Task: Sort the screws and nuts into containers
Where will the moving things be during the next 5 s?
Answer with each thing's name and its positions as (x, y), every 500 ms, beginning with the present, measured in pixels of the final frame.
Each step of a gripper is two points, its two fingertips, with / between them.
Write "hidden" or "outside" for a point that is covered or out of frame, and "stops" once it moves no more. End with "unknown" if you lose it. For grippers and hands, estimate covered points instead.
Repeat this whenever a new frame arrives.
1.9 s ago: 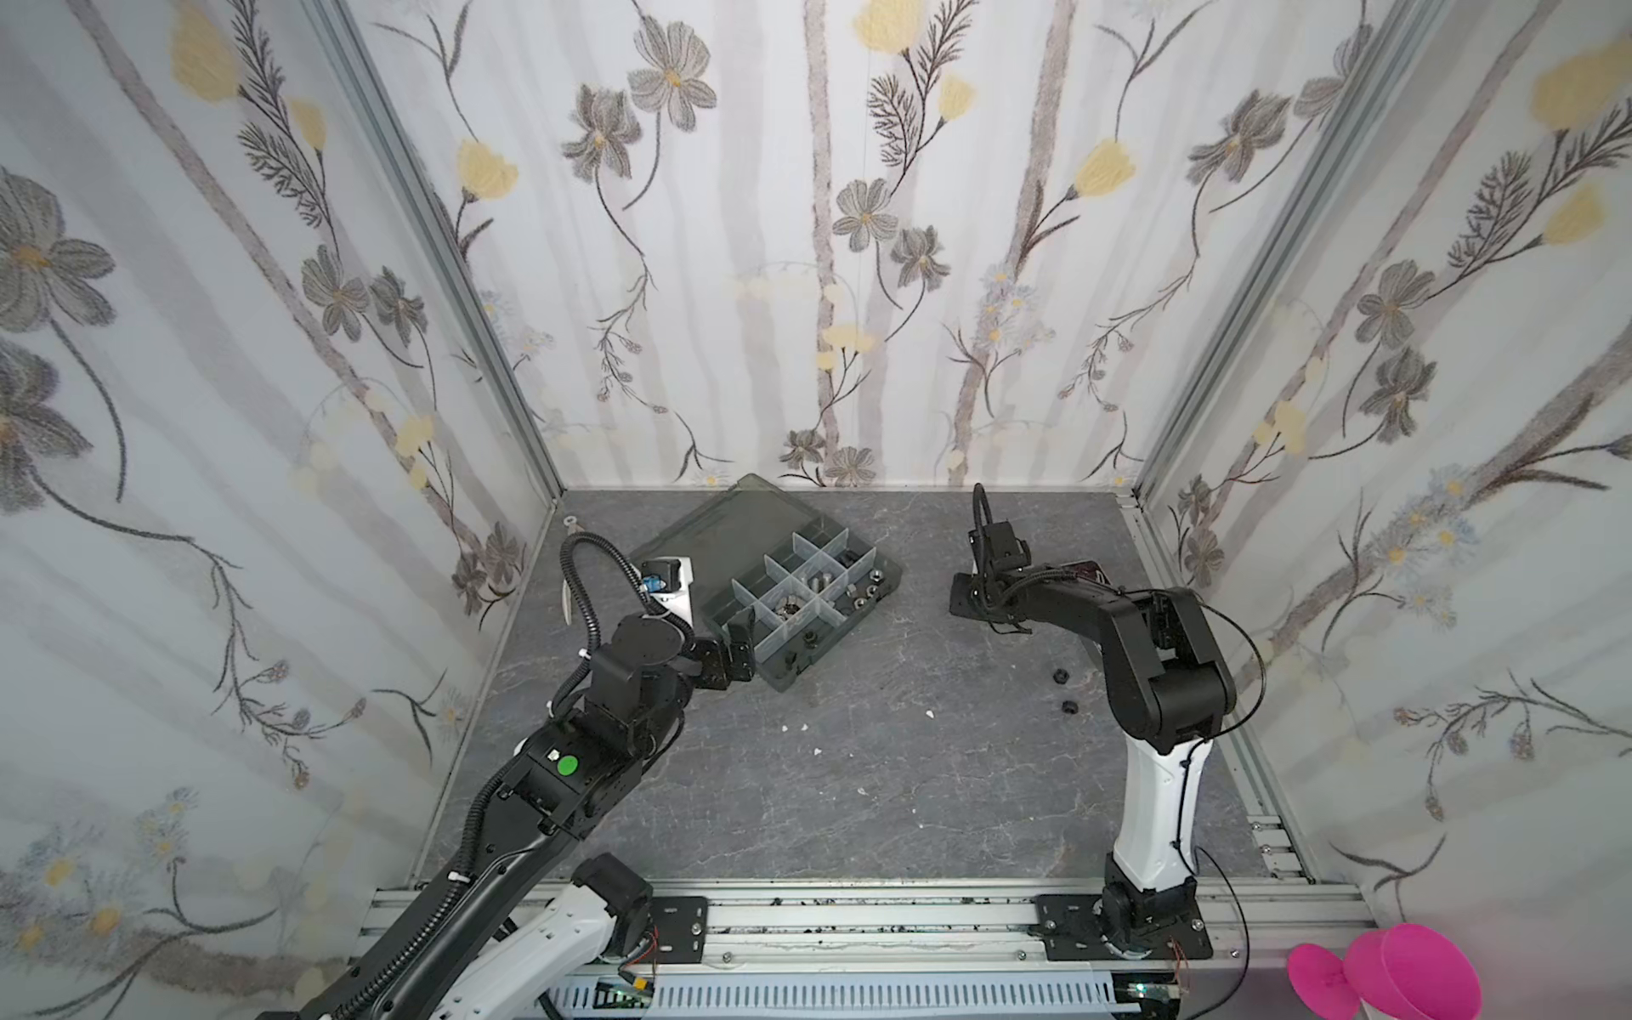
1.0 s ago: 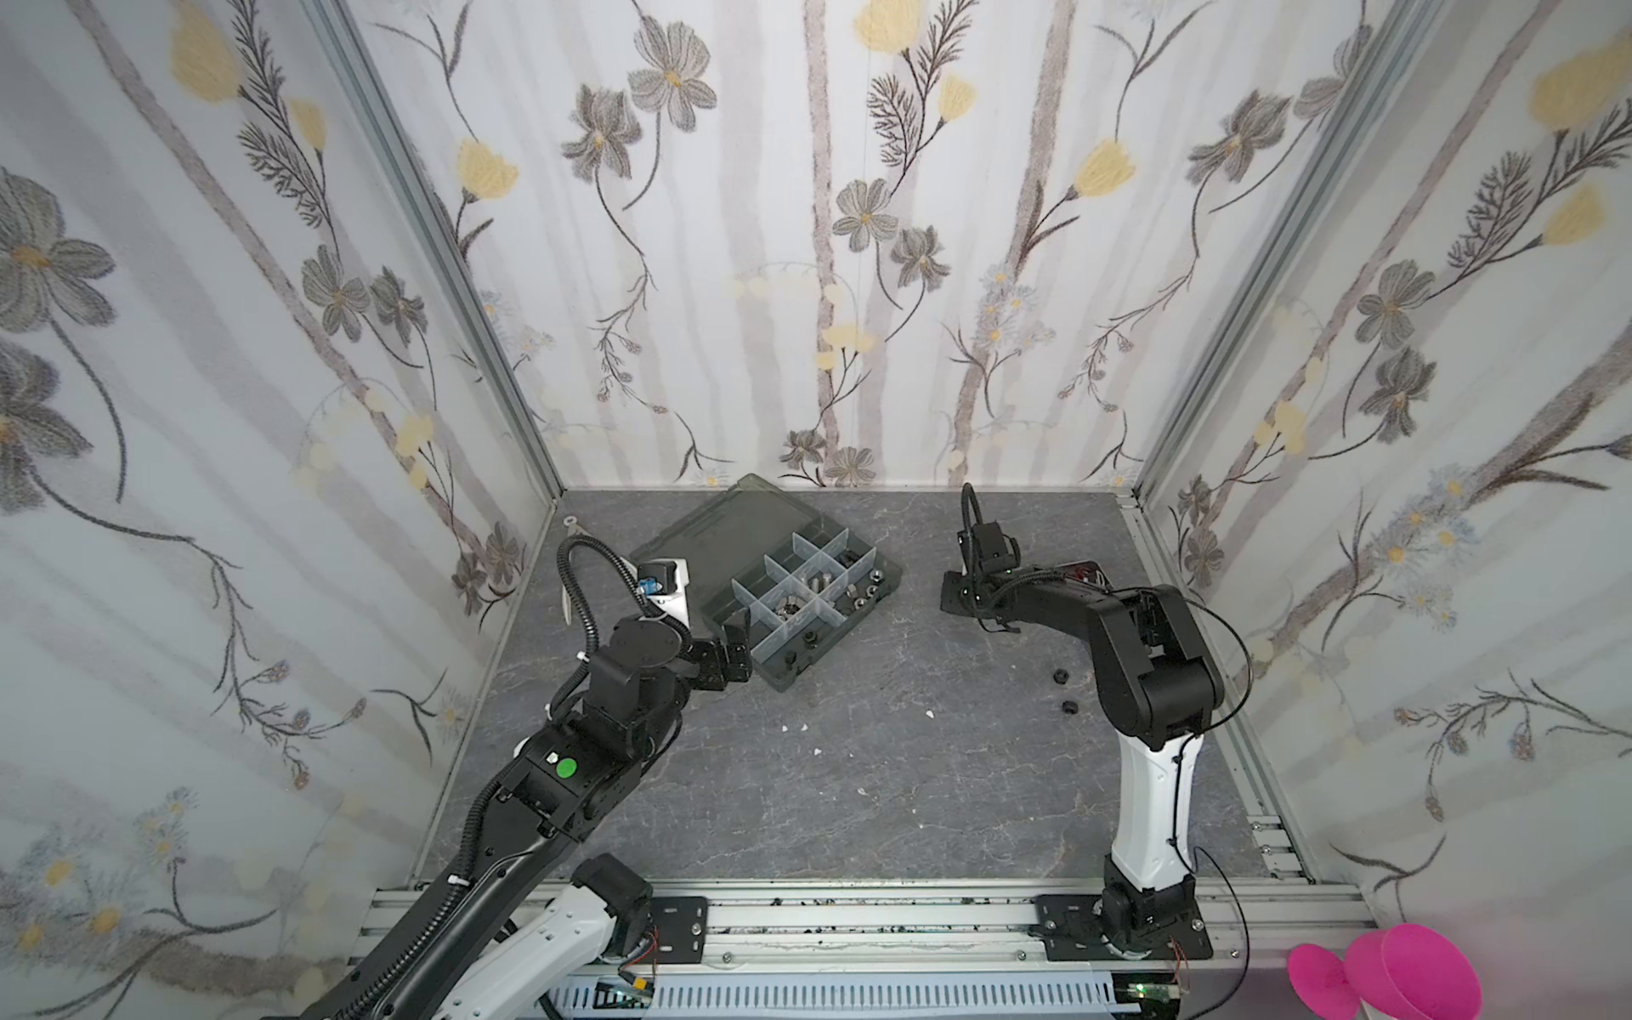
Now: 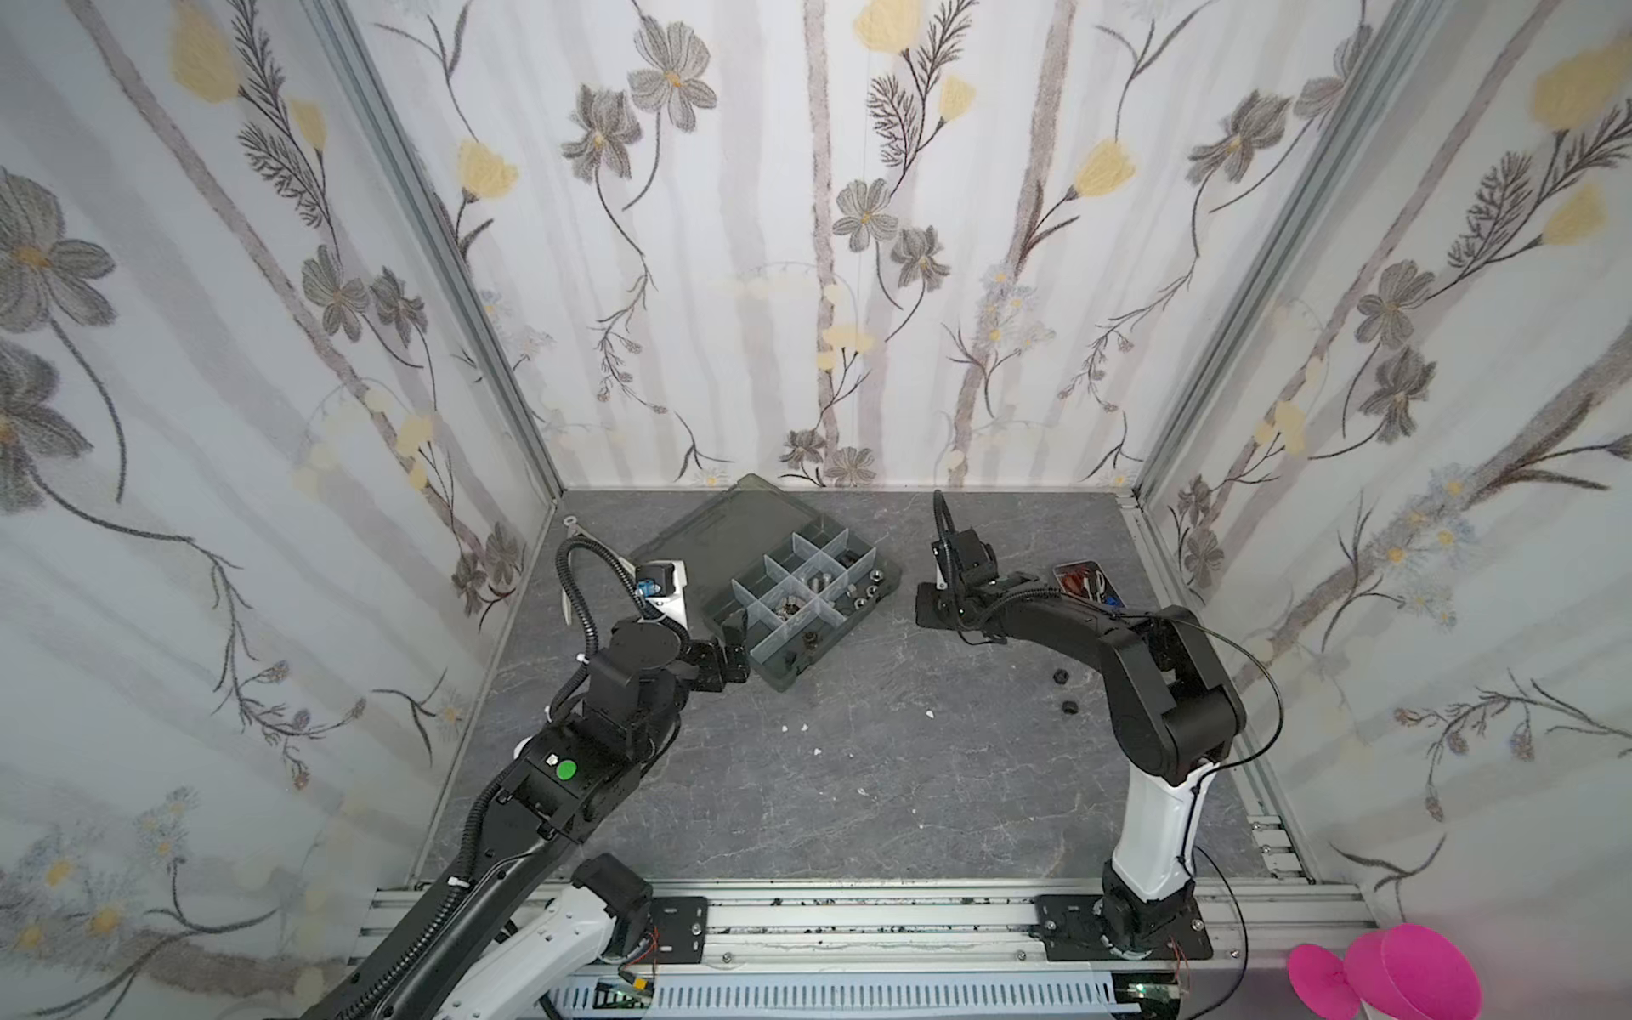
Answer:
robot's left gripper: (668, 611)/(744, 613) (672, 614)/(746, 616) (675, 616)/(749, 619) (675, 616)/(749, 619) (698, 613)/(768, 619) (768, 615)/(837, 632) (838, 614)/(901, 635) (892, 600)/(950, 618) (929, 595)/(979, 611) (964, 595)/(1008, 609) (968, 603)/(1007, 618)
robot's right gripper: (926, 607)/(933, 608) (861, 603)/(868, 603) (815, 614)/(823, 613) (800, 608)/(815, 607) (820, 598)/(839, 597) (909, 598)/(927, 601) (989, 603)/(1005, 609) (1025, 624)/(1044, 633) (1031, 659)/(1049, 669) (1032, 672)/(1050, 683) (1037, 671)/(1055, 683)

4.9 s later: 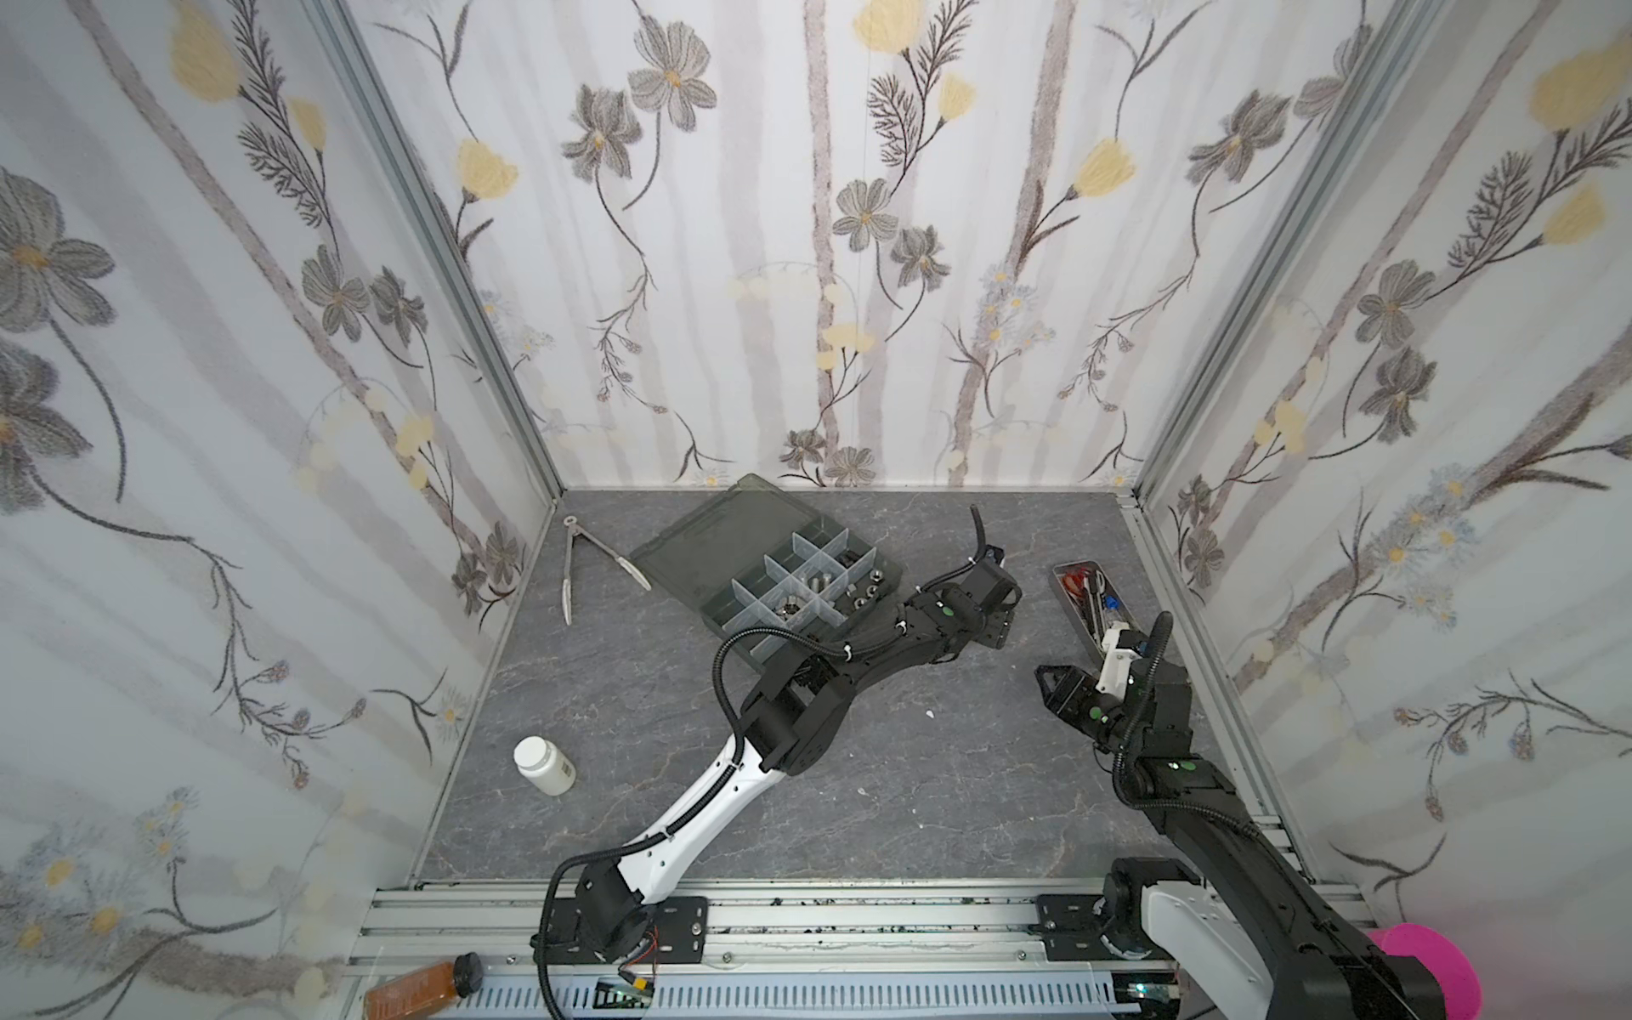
robot's left gripper: (965, 604)/(1005, 619) (982, 600)/(1014, 613) (988, 601)/(1009, 611) (994, 602)/(1007, 608) (979, 604)/(992, 609) (942, 589)/(961, 595) (842, 577)/(903, 588) (769, 596)/(836, 603) (763, 599)/(830, 605) (764, 599)/(831, 606) (751, 591)/(820, 598)
robot's right gripper: (1037, 670)/(1055, 682) (1039, 671)/(1057, 683) (1039, 672)/(1057, 684) (1040, 672)/(1058, 684) (1040, 669)/(1058, 681) (1030, 659)/(1052, 673) (975, 614)/(1006, 623) (966, 611)/(995, 617) (971, 613)/(991, 617) stops

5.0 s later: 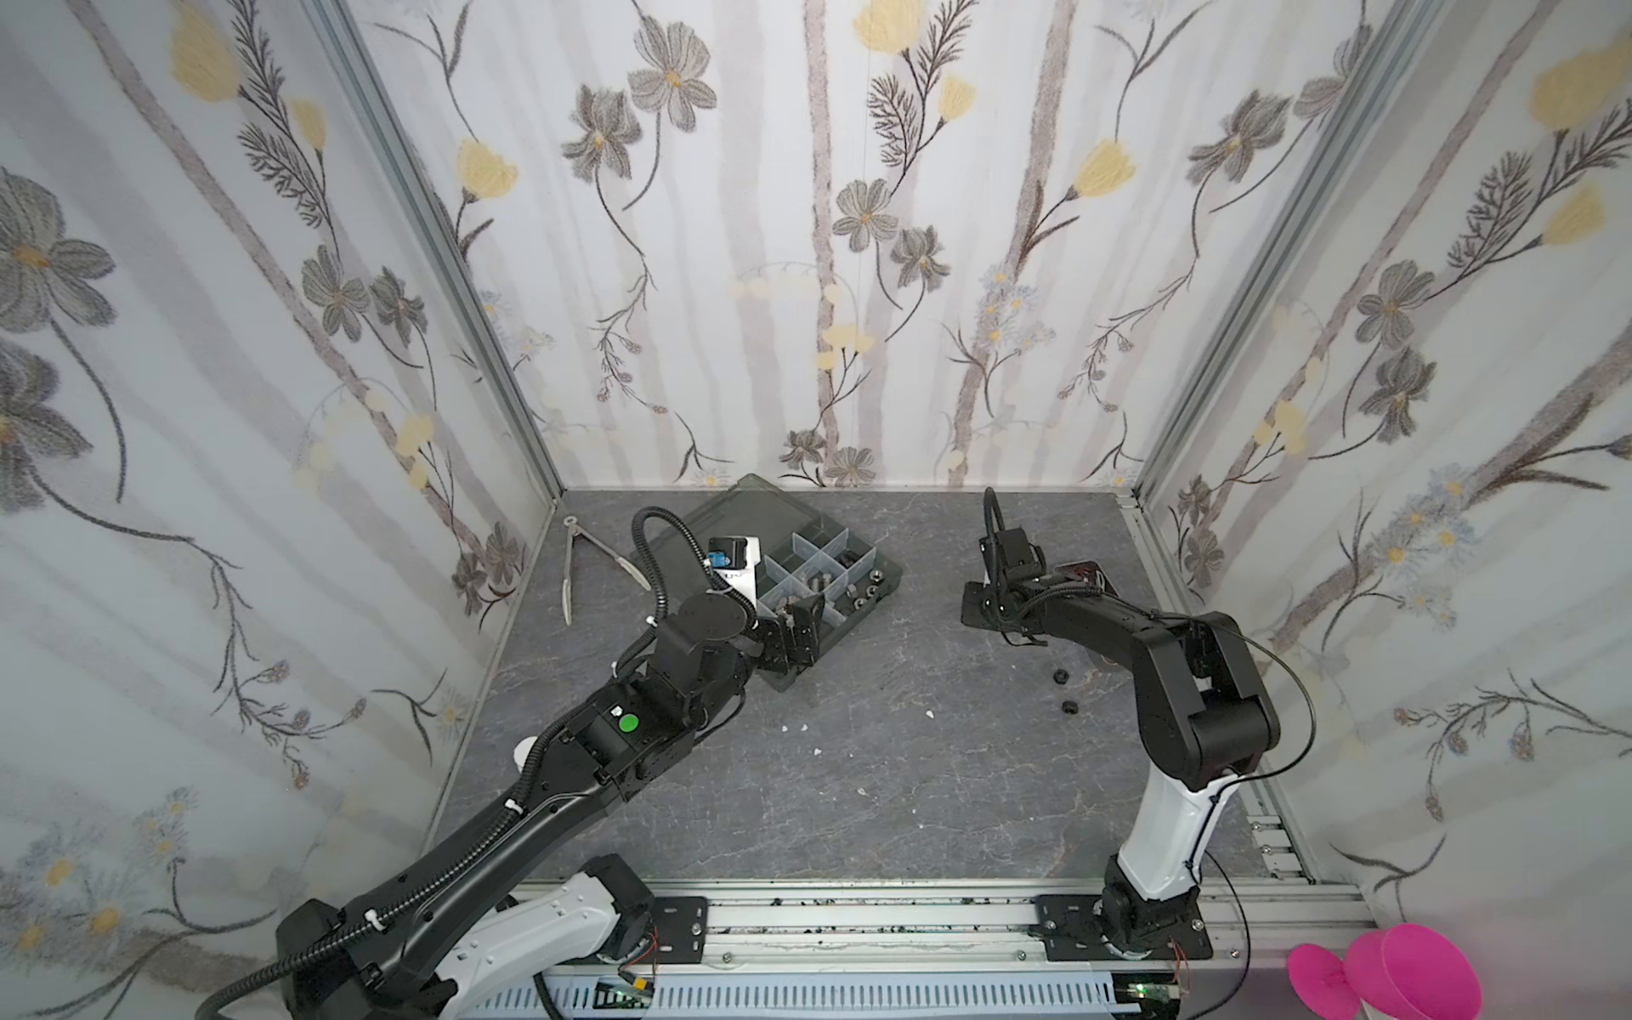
robot's left gripper: (751, 591)/(820, 598) (705, 602)/(778, 606) (689, 626)/(763, 629) (705, 626)/(778, 630) (767, 639)/(830, 643) (818, 665)/(879, 674) (821, 668)/(882, 677) (818, 667)/(879, 677) (818, 668)/(879, 677) (798, 660)/(861, 668) (730, 666)/(797, 666)
robot's right gripper: (975, 609)/(982, 610) (868, 598)/(875, 598) (799, 613)/(806, 612) (816, 605)/(838, 603) (978, 618)/(1001, 623) (1049, 667)/(1073, 676) (1057, 674)/(1078, 683) (1052, 662)/(1073, 670) (1053, 667)/(1065, 671) (1000, 634)/(1008, 636) (836, 600)/(844, 600)

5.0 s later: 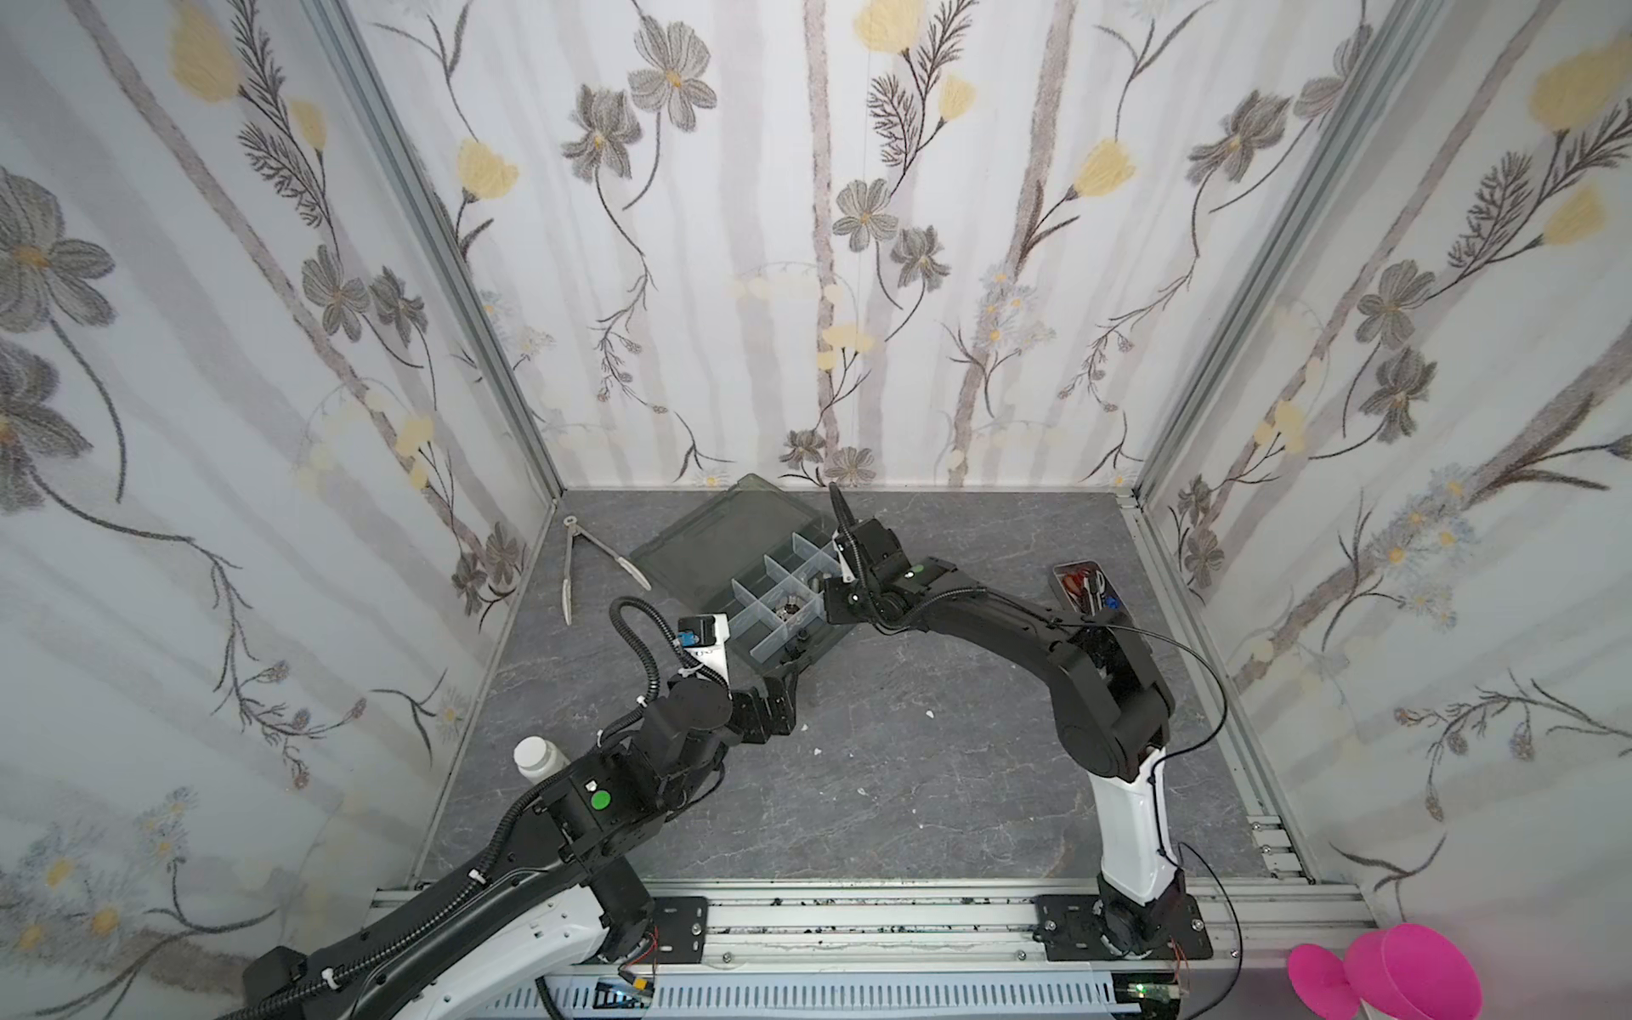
robot's left gripper: (727, 667)/(795, 667) (720, 674)/(788, 674) (765, 672)/(830, 677) (831, 662)/(894, 675) (829, 667)/(892, 680) (826, 664)/(890, 677) (825, 663)/(889, 676) (821, 665)/(886, 677) (818, 667)/(883, 679) (815, 665)/(879, 677) (770, 656)/(838, 663)
robot's right gripper: (831, 600)/(839, 600) (799, 609)/(825, 607) (896, 619)/(923, 620) (1039, 667)/(1070, 677) (1060, 698)/(1095, 714) (1052, 698)/(1082, 713) (1056, 695)/(1074, 703) (1050, 694)/(1072, 704) (1050, 699)/(1063, 705) (1033, 690)/(1043, 693) (904, 617)/(913, 618)

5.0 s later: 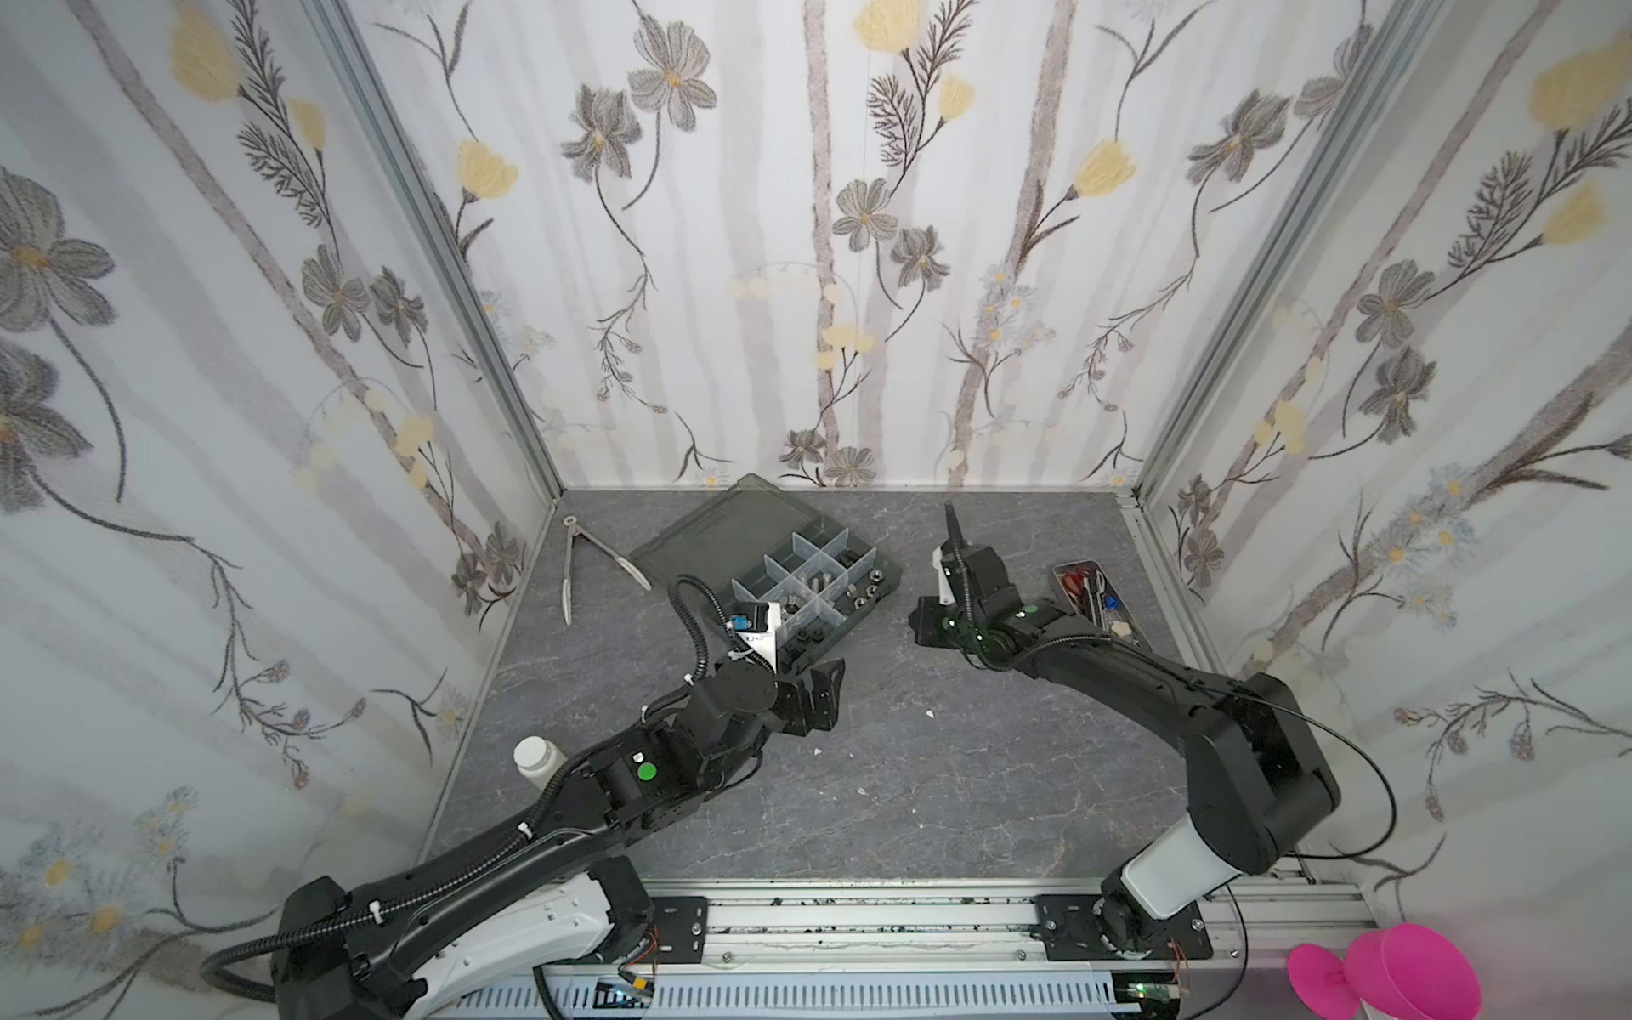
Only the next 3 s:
robot's left gripper: (774, 656)/(841, 664) (726, 666)/(796, 670) (719, 668)/(789, 671) (671, 632)/(744, 621) (615, 647)/(683, 623) (601, 642)/(662, 619) (598, 653)/(662, 635)
robot's right gripper: (914, 620)/(923, 621) (803, 614)/(812, 614) (793, 621)/(816, 620) (863, 582)/(894, 580) (1007, 619)/(1066, 628) (1055, 610)/(1122, 622) (1087, 630)/(1151, 653)

